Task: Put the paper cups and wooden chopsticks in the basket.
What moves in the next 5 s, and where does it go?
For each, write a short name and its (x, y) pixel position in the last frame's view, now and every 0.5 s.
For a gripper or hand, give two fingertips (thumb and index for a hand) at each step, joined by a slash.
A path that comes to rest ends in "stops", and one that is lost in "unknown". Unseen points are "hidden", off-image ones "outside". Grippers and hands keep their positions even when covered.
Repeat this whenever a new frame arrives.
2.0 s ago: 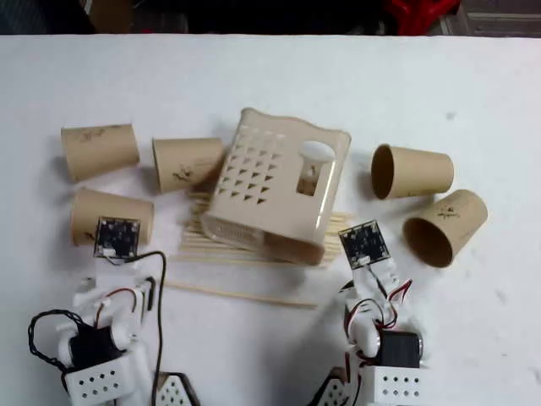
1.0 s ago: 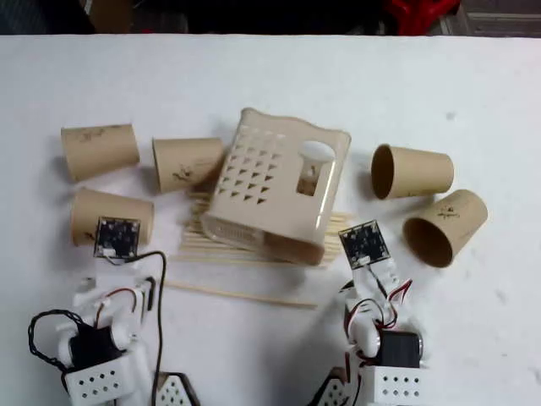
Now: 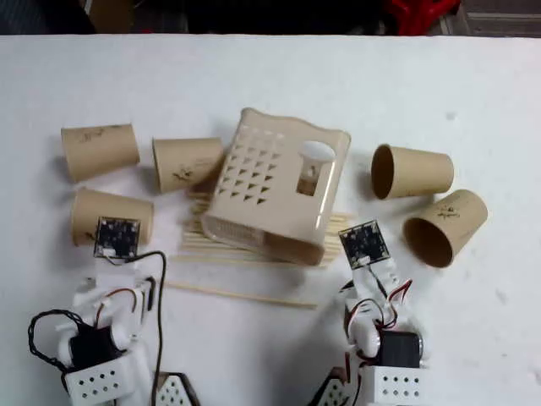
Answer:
beige plastic basket: (276, 186) (276, 186) (276, 186) (276, 186) (276, 186) (276, 186) (276, 186) (276, 186) (274, 187) (279, 169) (285, 113)
right gripper: (353, 289)/(362, 286) (351, 290)/(359, 286) (353, 275)/(362, 272) (370, 217)/(380, 214) (354, 221)/(369, 218) (341, 196)/(363, 191) (328, 170)/(357, 164) (316, 151)/(351, 144) (316, 160)/(344, 156) (325, 142)/(345, 140) (336, 98)/(355, 93)

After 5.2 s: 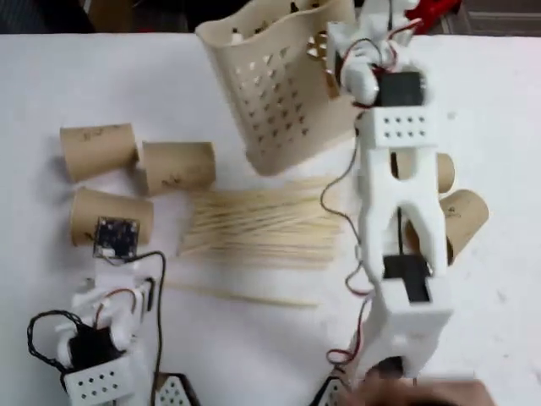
beige plastic basket: (286, 85) (286, 89) (291, 102) (288, 132) (301, 148) (296, 164) (288, 174) (289, 177) (289, 177) (290, 169) (292, 159)
left gripper: (123, 288)/(132, 288) (123, 288)/(132, 288) (123, 288)/(132, 288) (123, 288)/(132, 288) (123, 288)/(132, 288) (123, 288)/(132, 288) (123, 288)/(132, 288) (47, 212)/(68, 217) (138, 134)/(199, 144) (181, 126)/(235, 138) (211, 136)/(248, 149)
right gripper: (340, 78)/(358, 71) (331, 86)/(347, 89) (336, 104)/(352, 106) (331, 134)/(351, 130) (338, 159)/(374, 151) (336, 162)/(403, 142) (335, 157)/(386, 146) (336, 159)/(386, 149) (336, 158)/(386, 149) (333, 163)/(387, 148) (329, 170)/(387, 147)
human hand: (345, 398)/(374, 381) (357, 393)/(385, 395) (357, 398)/(385, 402) outside outside outside outside outside outside outside outside

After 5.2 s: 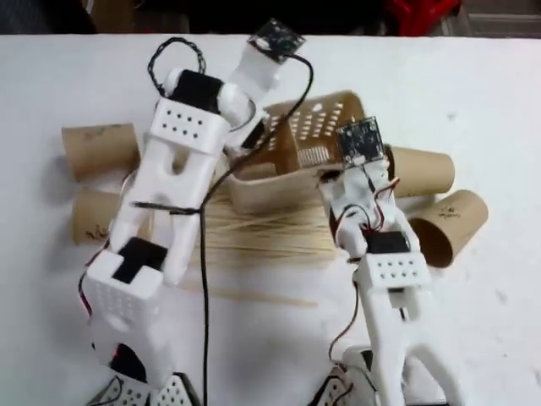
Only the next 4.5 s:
beige plastic basket: (292, 155) (299, 159) (284, 92) (286, 54) (309, 67) (287, 85) (264, 89) stops
left gripper: (223, 140)/(254, 153) (236, 144)/(249, 152) (235, 113)/(245, 118) (240, 96)/(249, 99) (258, 100)/(266, 104) (236, 105)/(244, 108) (211, 95)/(230, 99) (163, 88)/(194, 93) (132, 119)/(160, 122) (127, 176)/(145, 178)
right gripper: (327, 173)/(387, 147) (334, 185)/(391, 162) (343, 201)/(386, 189) (351, 217)/(382, 209) (358, 230)/(385, 222) (359, 231)/(385, 223) (359, 231)/(385, 223) (360, 231)/(385, 224) (325, 237)/(346, 226) (267, 247)/(281, 230)

